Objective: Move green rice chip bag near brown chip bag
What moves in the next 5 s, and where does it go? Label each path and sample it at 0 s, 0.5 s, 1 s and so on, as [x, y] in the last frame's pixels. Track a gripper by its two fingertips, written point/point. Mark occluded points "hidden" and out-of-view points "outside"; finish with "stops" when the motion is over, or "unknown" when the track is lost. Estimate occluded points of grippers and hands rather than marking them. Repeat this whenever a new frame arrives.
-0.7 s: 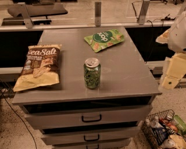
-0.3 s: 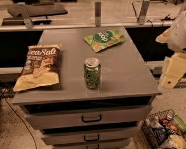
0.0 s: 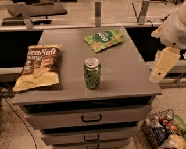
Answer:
green rice chip bag: [104, 40] [104, 40] [104, 40] [104, 40] [104, 40] [104, 40] [104, 40] [100, 39] [98, 38] [97, 37] [95, 35]
robot gripper: [154, 81]/[152, 74] [140, 62]/[140, 56] [127, 47]/[128, 42] [118, 41]/[117, 35] [112, 40]/[111, 34] [108, 42]/[106, 36] [105, 45]/[104, 38] [107, 42]/[107, 39] [109, 40]/[108, 38] [108, 38]/[108, 36] [106, 33]/[105, 32]

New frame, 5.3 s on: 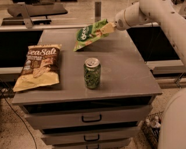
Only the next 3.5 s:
green rice chip bag: [90, 34] [81, 37] [74, 40] [69, 42] [68, 44] [66, 45] stops
robot gripper: [100, 32]/[99, 30] [90, 34]/[89, 32] [83, 37]/[82, 35] [78, 40]/[77, 38] [76, 43]/[75, 39] [73, 46]/[72, 41] [78, 47]/[77, 41] [83, 47]/[83, 41]

